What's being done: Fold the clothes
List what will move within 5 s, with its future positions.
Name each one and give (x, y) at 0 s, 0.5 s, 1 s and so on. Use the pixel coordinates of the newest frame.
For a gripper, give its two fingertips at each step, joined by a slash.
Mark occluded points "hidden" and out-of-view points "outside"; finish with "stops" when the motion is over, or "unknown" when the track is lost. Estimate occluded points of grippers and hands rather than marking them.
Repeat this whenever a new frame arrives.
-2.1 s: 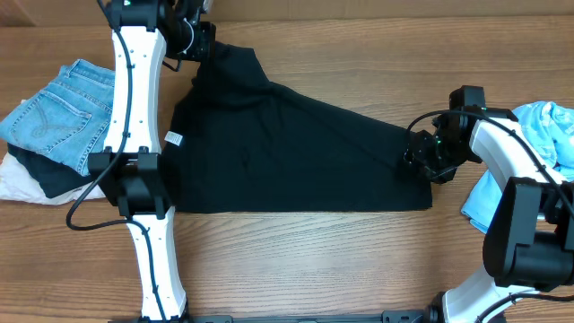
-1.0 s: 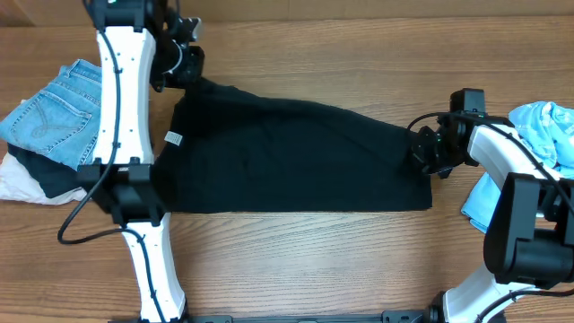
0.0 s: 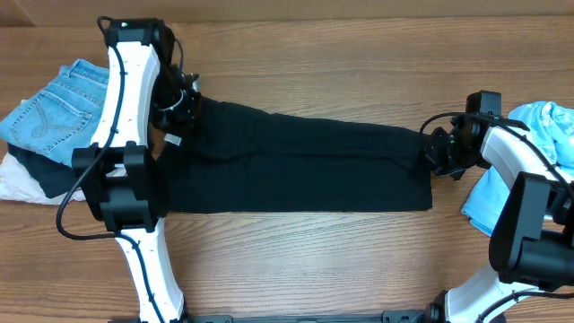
robot's left gripper: (190, 139)/(198, 139) (182, 135)/(203, 133) (219, 125)/(244, 128) (222, 138)/(241, 141) (228, 142)/(228, 142) (217, 170)/(227, 171) (217, 151)/(217, 151) (212, 147)/(212, 147) (256, 176)/(256, 176) (215, 152)/(215, 152) (225, 107)/(226, 107)
robot's right gripper: (420, 162)/(420, 162) (417, 162)/(423, 167) (406, 152)/(431, 174) (416, 119)/(443, 137) (420, 116)/(448, 135) stops

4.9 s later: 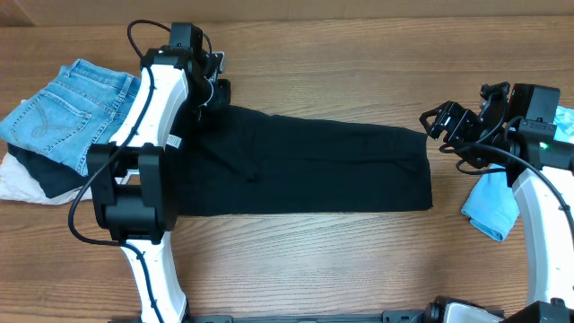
robot's left gripper: (223, 106)/(224, 106) (217, 145)/(217, 145) (195, 131)/(199, 131) (220, 136)/(233, 138) (205, 122)/(226, 125) (217, 127)/(234, 130) (232, 138)/(232, 138) (205, 115)/(224, 119) (221, 130)/(235, 133) (222, 145)/(222, 145) (196, 159)/(196, 159)

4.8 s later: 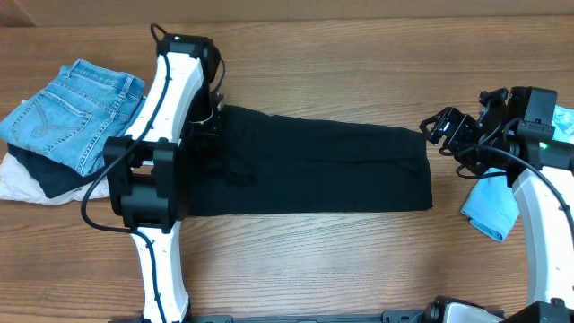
black T-shirt: (283, 164) (283, 164) (283, 166) (284, 172) (285, 177) stops
robot's left gripper: (202, 152)/(203, 152) (186, 158)/(213, 160) (224, 150)/(224, 150) (214, 181)/(214, 181) (237, 199)/(237, 199) (204, 143)/(204, 143) (196, 140)/(197, 140) stops
robot's right gripper: (420, 127)/(450, 147) (420, 127)/(450, 147) (420, 127)/(450, 147) (420, 127)/(450, 147) (422, 128)/(452, 148) (406, 131)/(406, 131) (394, 147)/(421, 167) (404, 151)/(419, 166) (413, 149)/(413, 149) (422, 146)/(442, 154) (407, 154)/(408, 155)

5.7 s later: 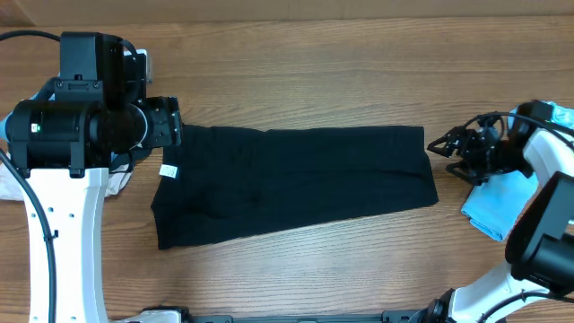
black T-shirt: (285, 179) (285, 179) (284, 179) (304, 174) (325, 169) (320, 171) (319, 171) (320, 172) (314, 177) (278, 187) (259, 177)
robot's left gripper: (140, 127)/(179, 121) (141, 128)/(181, 122) (142, 125)/(182, 119) (139, 124)/(185, 117) (137, 119)/(187, 111) (136, 117)/(188, 110) (140, 126)/(194, 117) (232, 177)/(267, 167) (276, 174)/(284, 173) (189, 169)/(189, 169) (252, 179)/(255, 179)
robot's right gripper: (428, 149)/(447, 168) (414, 160)/(436, 173) (409, 166)/(412, 168) (473, 139)/(473, 139) (381, 118)/(382, 118) (339, 151)/(340, 151) (329, 146)/(353, 146) (388, 131)/(416, 144) stops

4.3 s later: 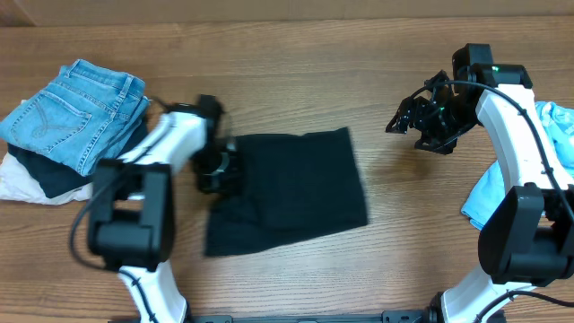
black T-shirt: (286, 191) (267, 181) (253, 174) (253, 174) (252, 175) (258, 170) (263, 167) stops
robot's left gripper: (240, 192)/(240, 192) (227, 158)/(228, 157) (268, 180)/(286, 182) (213, 119)/(244, 116) (147, 122)/(173, 107) (116, 121)/(158, 107) (113, 121)/(158, 108) (113, 121)/(158, 108) (112, 121)/(158, 109) (153, 156)/(171, 151) (188, 182)/(208, 179)
robot's right gripper: (387, 132)/(416, 146) (387, 131)/(415, 145) (388, 132)/(415, 145) (343, 138)/(364, 143) (235, 167)/(256, 142) (257, 151)/(265, 146) (260, 141)/(276, 133) (268, 135)/(268, 135) (315, 119)/(322, 120) (293, 106)/(293, 106) (294, 127)/(296, 127)

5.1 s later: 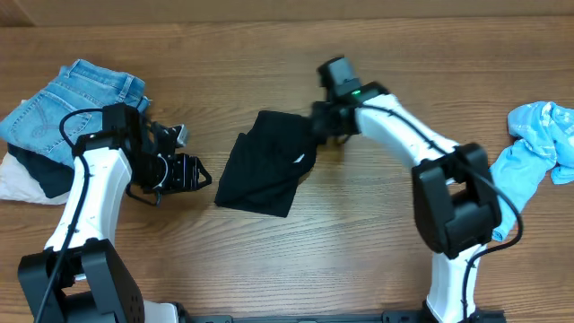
black T-shirt: (266, 165) (279, 165) (286, 165) (286, 165) (286, 165) (286, 165) (286, 166) (286, 166) (285, 166) (284, 165) (280, 164)
robot's left gripper: (190, 183)/(209, 180) (221, 153)/(221, 153) (263, 174)/(263, 174) (217, 142)/(229, 141) (252, 159)/(254, 158) (291, 190)/(293, 190) (311, 215)/(313, 216) (222, 141)/(231, 140) (250, 152)/(256, 151) (250, 140)/(257, 139) (285, 148)/(291, 148)
robot's right gripper: (323, 126)/(323, 126) (342, 134)/(342, 134) (342, 136)/(342, 136) (343, 140)/(343, 140) (344, 142)/(344, 142) (344, 142)/(344, 142) (344, 142)/(344, 142) (293, 129)/(294, 129) (315, 182)/(315, 182) (318, 177)/(318, 177) (301, 185)/(302, 185)

